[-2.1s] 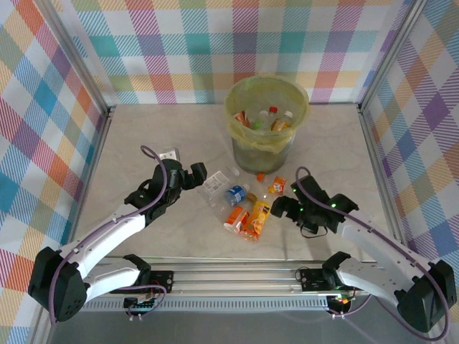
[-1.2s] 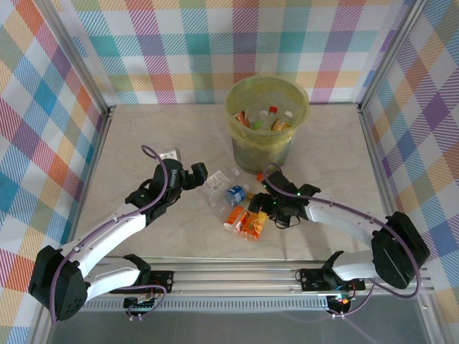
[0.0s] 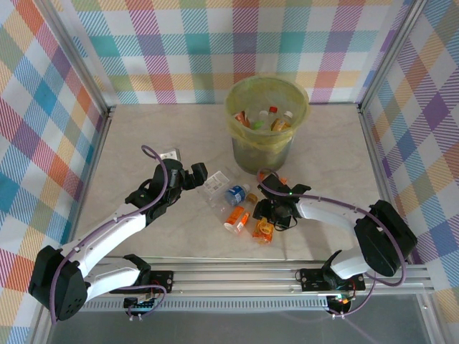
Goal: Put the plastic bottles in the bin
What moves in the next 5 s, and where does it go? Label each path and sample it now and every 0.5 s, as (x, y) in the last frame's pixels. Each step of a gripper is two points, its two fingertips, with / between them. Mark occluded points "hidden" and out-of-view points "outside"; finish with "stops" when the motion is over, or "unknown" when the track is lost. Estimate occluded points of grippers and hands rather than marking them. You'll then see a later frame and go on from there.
juice bottle with yellow-orange label: (266, 218) (268, 218) (266, 202) (263, 166) (266, 109) (277, 90) (278, 100) (278, 105) (277, 109) (276, 112) (276, 113)
robot's left gripper: (176, 173)/(200, 167) (176, 173)/(200, 167) (176, 173)/(200, 167) (176, 173)/(200, 167) (175, 172)/(199, 166) (175, 172)/(199, 166) (175, 172)/(199, 166) (174, 173)/(198, 167) (174, 173)/(199, 167) (183, 173)/(208, 174) (193, 179)/(215, 188)
robot's right gripper: (258, 217)/(274, 223) (260, 220)/(272, 224) (258, 212)/(268, 215) (253, 173)/(263, 173) (254, 109)/(265, 107) (269, 92)/(280, 91) (269, 101)/(279, 99) (267, 110)/(284, 107) (265, 108)/(291, 103) (274, 103)/(303, 103) (291, 142)/(319, 148)

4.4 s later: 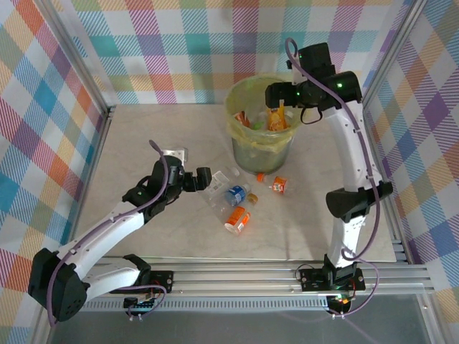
clear bottle with white label: (217, 183) (217, 183) (217, 183) (217, 183) (214, 182) (206, 180) (200, 178) (196, 141) (217, 95) (238, 95) (255, 97)
robot's left gripper: (181, 172)/(206, 171) (191, 179)/(214, 186) (201, 177)/(222, 187) (207, 175)/(227, 186) (206, 174)/(226, 185) (196, 174)/(218, 182) (191, 176)/(209, 181) (184, 142)/(205, 143) (207, 97)/(228, 96) (239, 83)/(260, 81) (241, 96)/(265, 95)
robot's right gripper: (272, 98)/(300, 97) (288, 136)/(316, 140) (295, 163)/(322, 171) (297, 169)/(324, 179) (297, 171)/(323, 181) (297, 172)/(323, 182) (297, 171)/(323, 181) (298, 173)/(324, 183) (298, 174)/(324, 185) (297, 180)/(322, 191) (296, 181)/(320, 192)

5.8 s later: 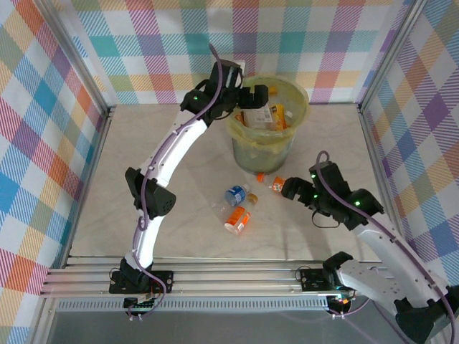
orange-label bottle with gold cap: (240, 216) (240, 216) (240, 216) (241, 215) (244, 214) (250, 212) (256, 209) (253, 150) (265, 111) (273, 103) (278, 104)
robot's left gripper: (238, 93)/(264, 93) (211, 100)/(239, 101) (158, 139)/(188, 134) (147, 151)/(176, 143) (144, 152)/(173, 144) (149, 154)/(177, 145) (149, 154)/(177, 145) (151, 154)/(178, 145) (154, 155)/(181, 146) (156, 155)/(183, 147) (157, 157)/(184, 149)
robot's right gripper: (287, 188)/(312, 199) (255, 211)/(280, 217) (238, 210)/(264, 216) (234, 212)/(257, 217) (239, 211)/(256, 216) (247, 215)/(261, 219) (250, 210)/(264, 212) (243, 152)/(259, 149) (257, 110)/(273, 104) (270, 99)/(285, 95) (270, 106)/(285, 102)

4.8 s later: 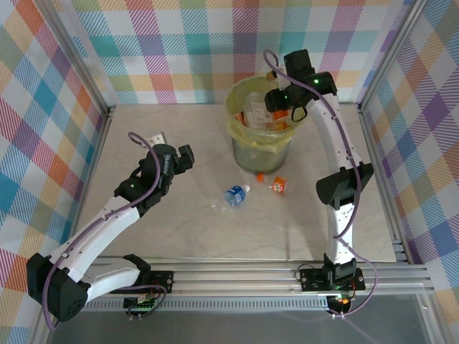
orange-label bottle with gold cap: (278, 102) (279, 107) (283, 108) (285, 109) stops
water bottle with blue label: (231, 199) (231, 199) (231, 199) (231, 199) (231, 199) (231, 199) (231, 199) (232, 199) (232, 200) (229, 201) (219, 189)
robot's left gripper: (156, 157)/(183, 148) (158, 158)/(184, 149) (157, 158)/(184, 149) (157, 157)/(184, 149) (159, 157)/(186, 150) (184, 160)/(210, 166) (211, 182)/(232, 197) (217, 186)/(236, 203) (219, 190)/(237, 206) (219, 199)/(231, 209) (211, 189)/(224, 197)
robot's right gripper: (271, 104)/(285, 101) (267, 108)/(287, 103) (274, 101)/(296, 96) (284, 103)/(303, 98) (281, 105)/(302, 100) (285, 102)/(316, 99) (302, 141)/(332, 144) (310, 157)/(340, 164) (311, 160)/(340, 169) (314, 164)/(343, 174) (318, 163)/(346, 175)

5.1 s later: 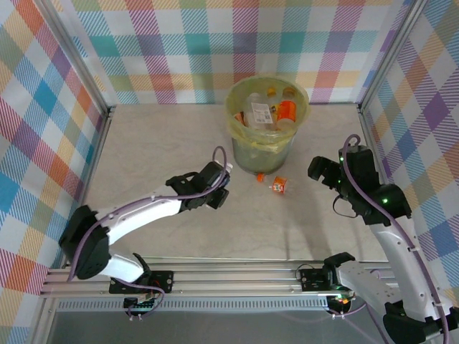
water bottle with blue label: (217, 188) (216, 135) (247, 97) (261, 88) (267, 96) (267, 93) (263, 91) (263, 89) (262, 87) stops
robot's left gripper: (208, 186)/(221, 193) (205, 140)/(220, 144) (239, 102)/(254, 102) (257, 94)/(271, 90) (260, 99)/(279, 91) (261, 99)/(276, 94) (252, 93)/(271, 92) (255, 90)/(268, 100) (239, 78)/(250, 89) (246, 80)/(255, 93) (240, 75)/(252, 94)
robot's right gripper: (318, 164)/(346, 176) (320, 166)/(348, 179) (318, 167)/(346, 180) (316, 168)/(343, 181) (313, 169)/(340, 182) (312, 169)/(338, 182) (310, 168)/(337, 181) (309, 168)/(335, 181) (307, 169)/(334, 182) (304, 170)/(330, 182) (303, 170)/(329, 182)

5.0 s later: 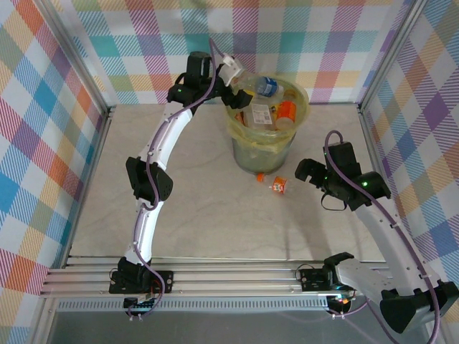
robot's left gripper: (239, 75)/(252, 93) (230, 68)/(247, 79) (230, 66)/(242, 70) (240, 78)/(248, 81) (241, 84)/(255, 89) (239, 82)/(256, 85) (248, 86)/(265, 89) (246, 91)/(264, 94) (240, 89)/(261, 92) (216, 91)/(242, 92) (174, 125)/(202, 124)
robot's right gripper: (303, 170)/(329, 182) (300, 170)/(326, 182) (299, 169)/(324, 181) (298, 169)/(324, 181) (298, 169)/(323, 181) (298, 169)/(323, 181) (299, 169)/(324, 181) (299, 171)/(324, 183) (297, 172)/(323, 181) (284, 176)/(309, 181) (277, 177)/(301, 181)

